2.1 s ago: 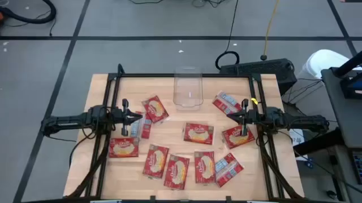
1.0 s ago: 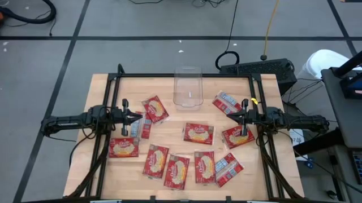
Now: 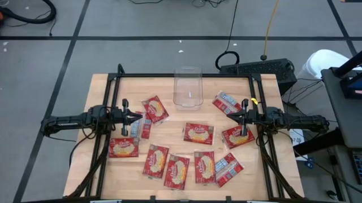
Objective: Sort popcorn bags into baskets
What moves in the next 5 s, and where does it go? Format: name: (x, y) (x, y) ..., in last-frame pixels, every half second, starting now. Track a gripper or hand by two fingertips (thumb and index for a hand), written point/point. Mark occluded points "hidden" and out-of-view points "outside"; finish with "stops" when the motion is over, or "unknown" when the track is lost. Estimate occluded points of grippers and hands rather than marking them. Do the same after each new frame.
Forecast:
robot's left gripper: (143, 116)/(143, 117) (143, 116)/(143, 117) (143, 116)/(143, 117) (143, 116)/(143, 117) (143, 116)/(143, 117) (143, 116)/(143, 117) (143, 116)/(143, 117) (143, 116)/(143, 117) (143, 116)/(143, 117) (142, 115)/(142, 116) (133, 105)/(133, 106)
robot's right gripper: (226, 117)/(226, 117) (226, 117)/(226, 117) (226, 117)/(226, 117) (226, 117)/(226, 117) (226, 117)/(226, 117) (226, 117)/(226, 117) (227, 114)/(227, 114) (229, 107)/(229, 107) (227, 96)/(227, 96) (220, 109)/(220, 109) (223, 117)/(223, 117)

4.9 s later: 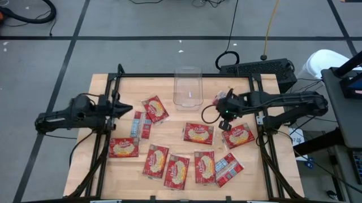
red popcorn bag: (227, 105) (227, 105) (227, 105) (227, 105) (227, 105) (223, 106) (222, 106) (222, 106) (222, 106) (218, 112) (213, 118)
robot's left gripper: (133, 106)/(133, 108) (146, 103)/(146, 104) (162, 112)/(162, 114) (171, 120)/(171, 121) (174, 123)/(174, 125) (177, 128)/(177, 129) (186, 125)/(185, 132) (186, 125)/(185, 132) (186, 125)/(185, 132) (187, 126)/(186, 134) (199, 128)/(197, 140)
robot's right gripper: (221, 116)/(222, 115) (228, 123)/(230, 120) (228, 119)/(232, 111) (231, 118)/(235, 112) (230, 118)/(230, 118) (222, 116)/(222, 116) (223, 121)/(223, 119) (225, 123)/(225, 114) (223, 119)/(223, 118) (216, 122)/(216, 122) (213, 130)/(213, 130)

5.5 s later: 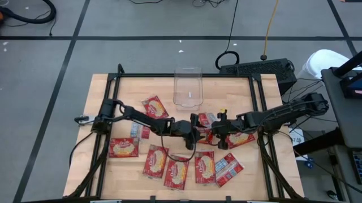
red popcorn bag: (208, 124) (207, 126) (205, 127) (205, 118) (200, 94) (194, 75) (193, 72) (191, 69) (193, 69) (193, 72) (191, 69)
hand on the left: outside outside outside outside outside outside (170, 201)/(171, 192) (169, 195)/(170, 185) (170, 196)/(171, 187) (172, 198)/(173, 188) (168, 195)/(168, 182)
robot's left gripper: (207, 127)/(205, 136) (207, 127)/(205, 133) (205, 131)/(205, 132) (202, 117)/(202, 118) (195, 91)/(195, 93) (190, 73)/(190, 74) (191, 69)/(190, 70) (189, 66)/(189, 68) (190, 67)/(190, 68) (191, 69)/(191, 71) (188, 61)/(188, 67)
robot's right gripper: (211, 134)/(211, 134) (207, 135)/(207, 135) (208, 127)/(208, 127) (217, 107)/(219, 103) (214, 117)/(216, 113) (216, 121)/(217, 117) (218, 104)/(220, 100) (214, 92)/(216, 88) (205, 74)/(208, 70) (200, 73)/(202, 69) (197, 66)/(197, 66)

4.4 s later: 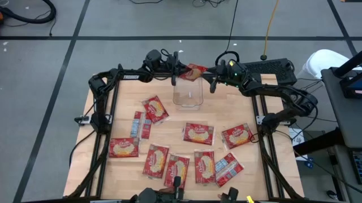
hand on the left: (173, 198)/(174, 189) (169, 196)/(169, 183) outside outside outside outside outside outside outside outside outside
hand on the right: (220, 202)/(218, 195) (216, 201)/(215, 193) (210, 200)/(213, 192) (213, 198)/(214, 188) (216, 197)/(215, 186) (216, 195)/(216, 184) (214, 193)/(217, 182) (213, 193)/(218, 182) (210, 201)/(215, 191) outside outside
robot's left gripper: (191, 69)/(191, 70) (190, 64)/(190, 68) (173, 59)/(177, 67) (175, 72)/(178, 77) (174, 77)/(176, 81) (172, 80)/(174, 83) (173, 81)/(175, 85) (173, 81)/(175, 84) (176, 88)/(177, 92) (176, 104)/(177, 108) (174, 126)/(175, 131)
robot's right gripper: (200, 74)/(203, 69) (199, 67)/(199, 66) (196, 67)/(196, 67) (192, 70)/(192, 70) (193, 71)/(193, 71) (194, 69)/(195, 67) (194, 64)/(195, 60) (193, 57)/(195, 54) (192, 67)/(193, 64) (196, 100)/(197, 96) (200, 123)/(201, 119)

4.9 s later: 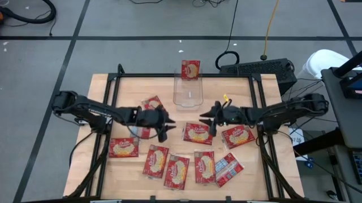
red popcorn bag: (199, 133) (199, 133) (199, 133) (198, 134) (192, 134) (186, 134) (185, 132) (186, 127) (188, 119) (190, 113) (192, 107)
robot's left gripper: (175, 123)/(176, 127) (171, 127)/(171, 131) (173, 117)/(174, 121) (173, 114)/(175, 118) (174, 117)/(175, 121) (179, 115)/(180, 120) (181, 116)/(181, 127) (187, 123)/(187, 127) (184, 113)/(184, 114) (186, 102)/(186, 103) (187, 103)/(187, 104)
robot's right gripper: (199, 120)/(200, 116) (207, 125)/(208, 122) (211, 130)/(213, 124) (212, 133)/(213, 128) (211, 131)/(211, 131) (199, 127)/(199, 127) (193, 123)/(193, 123) (191, 120)/(191, 120) (197, 106)/(198, 104) (190, 114)/(192, 106) (190, 111)/(190, 111)

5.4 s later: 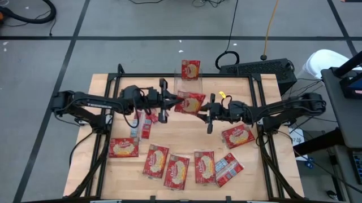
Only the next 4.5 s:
red popcorn bag: (189, 103) (191, 99) (192, 104) (189, 107) (188, 108) (187, 104) (188, 97) (188, 90) (190, 81) (189, 74)
robot's left gripper: (184, 97)/(184, 98) (184, 94)/(184, 95) (186, 100)/(186, 101) (179, 95)/(180, 105) (181, 94)/(181, 105) (189, 98)/(189, 104) (189, 99)/(188, 100) (186, 88)/(186, 89) (190, 78)/(190, 79) (190, 73)/(190, 74)
robot's right gripper: (192, 113)/(193, 110) (192, 115)/(193, 107) (193, 111)/(193, 110) (193, 113)/(193, 113) (193, 114)/(193, 113) (193, 112)/(193, 111) (195, 109)/(195, 106) (204, 106)/(207, 101) stops

